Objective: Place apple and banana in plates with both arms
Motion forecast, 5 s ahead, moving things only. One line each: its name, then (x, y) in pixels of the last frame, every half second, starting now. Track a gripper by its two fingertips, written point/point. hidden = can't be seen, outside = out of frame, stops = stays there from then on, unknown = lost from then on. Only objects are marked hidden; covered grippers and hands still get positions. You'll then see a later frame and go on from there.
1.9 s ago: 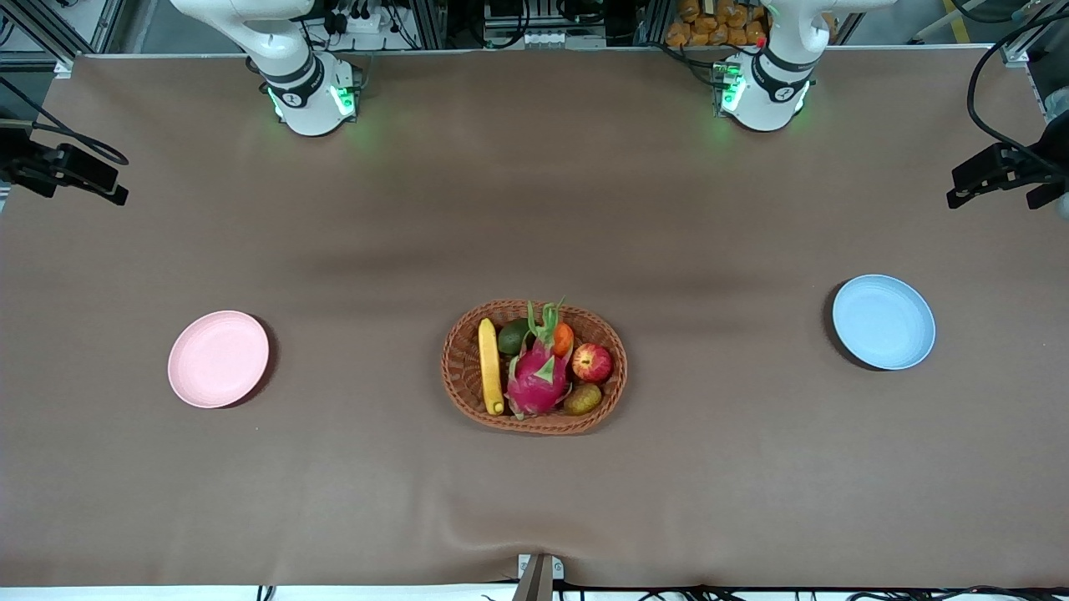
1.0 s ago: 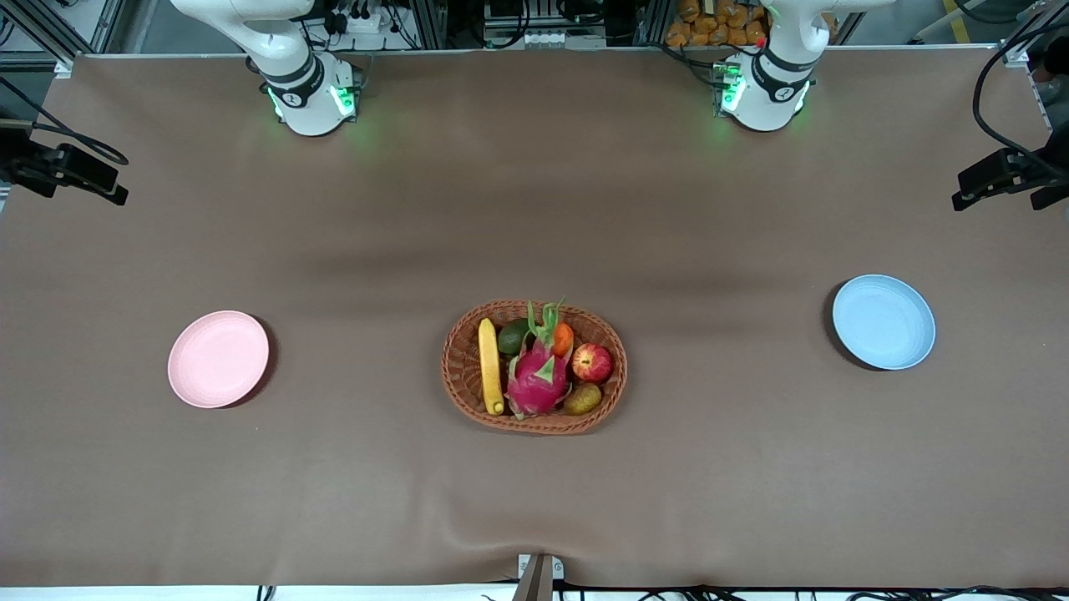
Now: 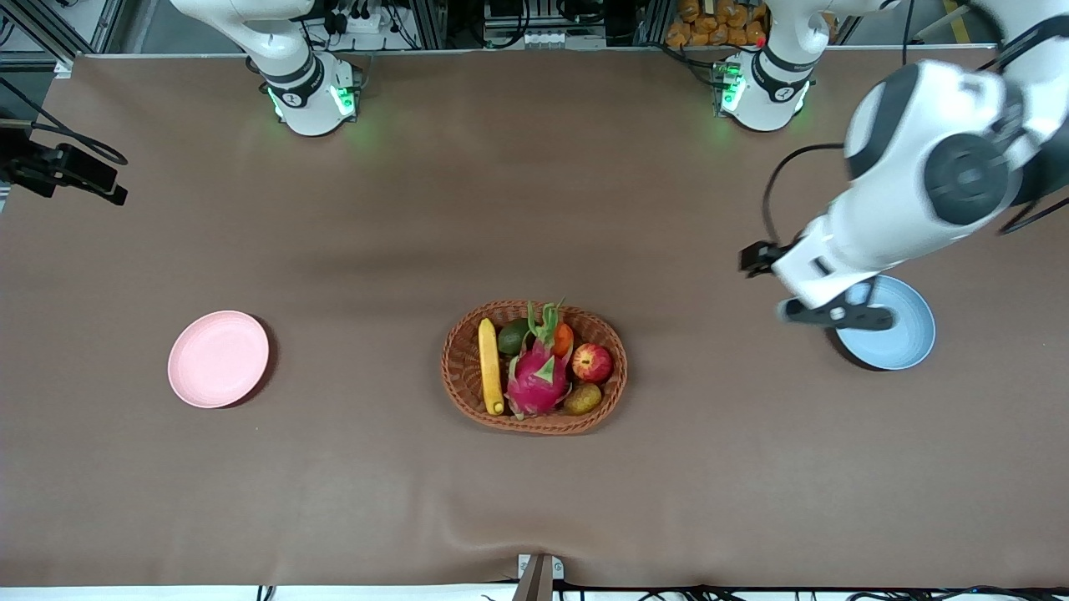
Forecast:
robot's left gripper: (751, 273)/(812, 278) (657, 304)/(712, 310) (601, 331)/(650, 341) (569, 336)/(616, 348) (573, 344)/(617, 360) (573, 346)/(616, 363) (575, 347)/(618, 365) (574, 350)/(615, 371) (571, 348)/(611, 369) (575, 354)/(607, 371) (586, 350)/(622, 367)
robot's right gripper: (56, 192)/(122, 198) (56, 192)/(122, 198) (56, 192)/(122, 198) (55, 192)/(120, 199) (54, 192)/(120, 199) (45, 188)/(112, 194) (105, 190)/(174, 188) (125, 202)/(189, 199) (188, 219)/(242, 211) (176, 220)/(230, 215) (148, 253)/(200, 248)

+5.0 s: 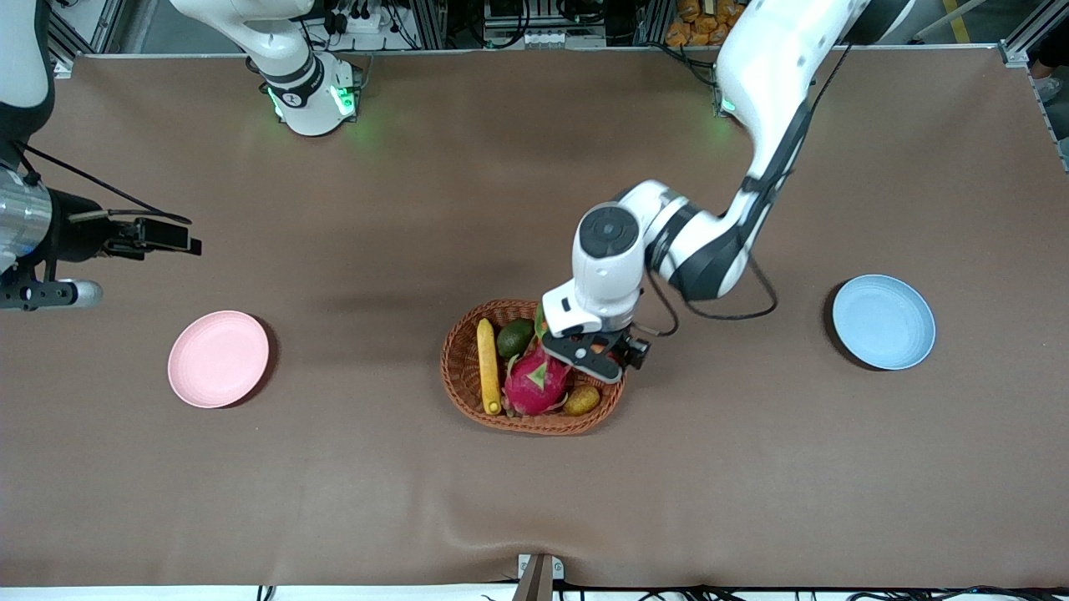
red apple: (598, 352) (703, 349) (847, 349) (869, 335) (892, 321) stops
yellow banana: (489, 366) (489, 366) (489, 366) (489, 366) (489, 366) (489, 366) (489, 366) (490, 365) (491, 365) (490, 364) (450, 359)
robot's left gripper: (586, 350)/(622, 367) (685, 351)/(733, 361) (824, 340)/(869, 344) (880, 331)/(920, 335) (875, 314)/(913, 319) (871, 314)/(908, 319) (874, 318)/(916, 325) (889, 319)/(936, 329) (923, 322)/(980, 339) (934, 324)/(993, 342) (943, 297)/(1011, 318)
robot's right gripper: (148, 253)/(200, 248) (219, 299)/(273, 283) (296, 384)/(349, 367) (378, 408)/(429, 405) (451, 414)/(499, 411) (468, 409)/(511, 406) (481, 405)/(512, 404) (481, 407)/(506, 405) (484, 406)/(504, 405) (487, 407)/(501, 406) (459, 413)/(475, 412)

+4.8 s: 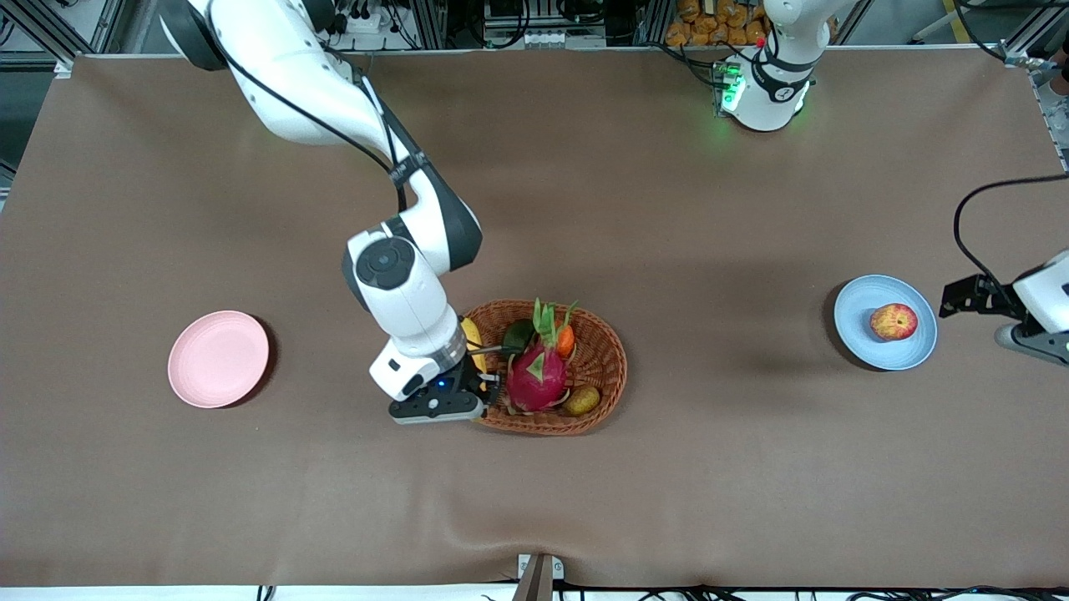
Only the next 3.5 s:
yellow banana: (478, 362) (388, 353) (298, 342) (225, 324) (211, 328) (224, 341) stops
robot's left gripper: (947, 314)/(1011, 333) (957, 234)/(1034, 254) (968, 152)/(1045, 170) (954, 137)/(1034, 151) (936, 196)/(1013, 211) (936, 202)/(1013, 211) stops
robot's right gripper: (470, 413)/(486, 411) (375, 419)/(392, 420) (281, 389)/(296, 392) (193, 366)/(208, 368) (192, 375)/(206, 377) (183, 385)/(213, 389) (152, 347)/(203, 350) (141, 291)/(202, 287)

